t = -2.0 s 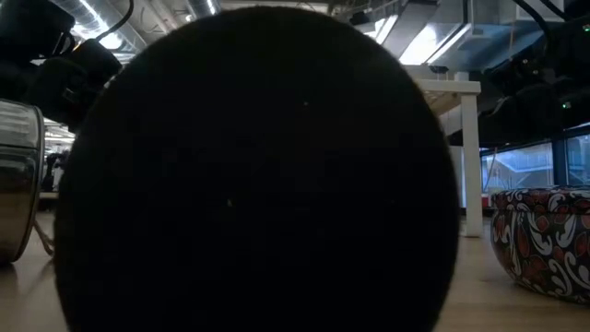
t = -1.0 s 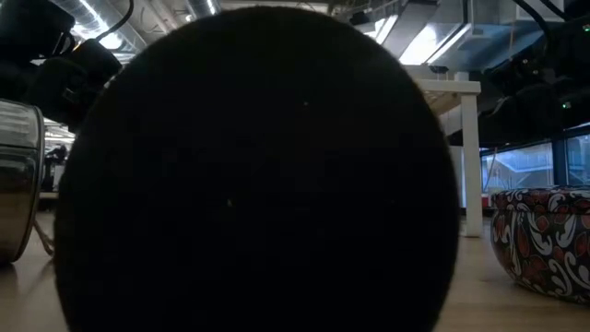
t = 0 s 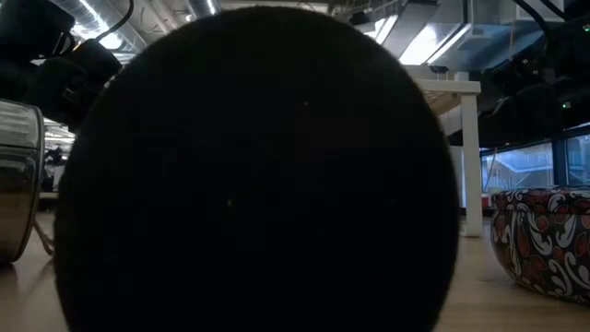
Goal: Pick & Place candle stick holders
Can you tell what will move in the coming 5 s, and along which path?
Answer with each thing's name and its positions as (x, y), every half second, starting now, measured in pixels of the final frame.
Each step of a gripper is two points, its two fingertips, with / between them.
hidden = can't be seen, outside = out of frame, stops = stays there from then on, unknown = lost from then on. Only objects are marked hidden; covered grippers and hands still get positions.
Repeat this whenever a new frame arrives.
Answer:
right gripper: (406, 143)/(406, 134) (406, 143)/(406, 134) (406, 143)/(406, 134) (412, 122)/(413, 113) (420, 95)/(422, 87) (426, 74)/(429, 66) outside outside outside outside outside

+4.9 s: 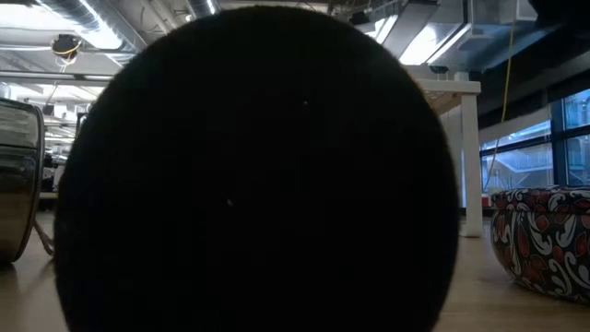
right gripper: outside outside (430, 30)/(410, 0) (431, 40)/(404, 0) (431, 48)/(404, 2) (433, 57)/(400, 12) (432, 65)/(402, 30) (430, 67)/(403, 41) stops

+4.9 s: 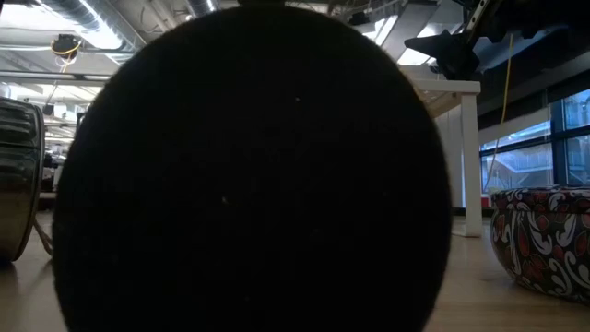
gold candlestick holder with black felt base: (252, 207) (252, 207) (252, 207) (240, 206) (272, 205) (249, 205) (334, 200) (485, 192) (557, 189) stops
shiny silver candle holder: hidden hidden hidden hidden hidden hidden (229, 61) (266, 24) (319, 0) (293, 37) (287, 61)
left gripper: outside (183, 51)/(277, 60) (186, 51)/(281, 63) (83, 164)/(235, 157) (85, 164)/(226, 159) (80, 179)/(196, 170) (145, 108)/(220, 112) outside outside (289, 73)/(278, 70) (292, 79)/(285, 77)

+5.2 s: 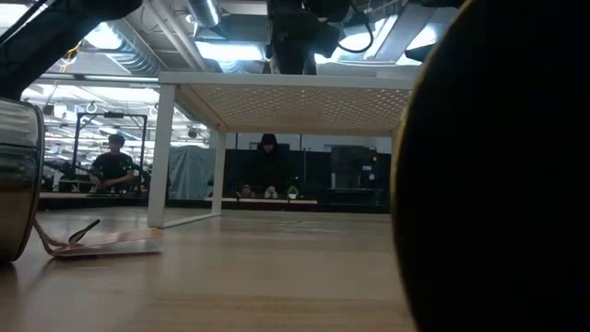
shiny silver candle holder: (290, 66) (294, 67) (298, 67) stops
left gripper: (294, 84)/(289, 82) (296, 85)/(292, 82) (298, 85)/(295, 82) (299, 84)/(295, 81) (300, 83)/(296, 79) (301, 82)/(292, 77) (307, 69)/(282, 60) (324, 31)/(284, 18) outside (272, 14)/(258, 11) (266, 39)/(260, 26)
right gripper: (430, 72)/(405, 53) (430, 73)/(406, 55) (430, 73)/(406, 56) (430, 73)/(406, 56) (430, 73)/(406, 56) (430, 73)/(406, 57) (430, 74)/(406, 58) (426, 73)/(411, 51) (412, 63)/(428, 25) (405, 43)/(424, 45) (391, 40)/(399, 24)

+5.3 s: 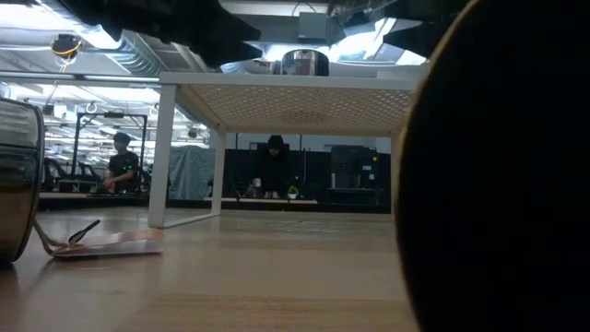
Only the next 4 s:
left gripper: (263, 53)/(261, 34) (258, 61)/(254, 47) (252, 68)/(248, 61) (247, 76)/(242, 74) (261, 77)/(255, 75) (258, 80)/(252, 77) (262, 79)/(257, 76) (266, 77)/(261, 75) (270, 76)/(264, 74)
right gripper: (383, 39)/(383, 11) (372, 47)/(374, 27) (362, 55)/(364, 44) (351, 63)/(354, 60) (343, 72)/(347, 69) (337, 67)/(340, 64) (329, 67)/(333, 63) (327, 70)/(331, 65) (335, 73)/(339, 70)

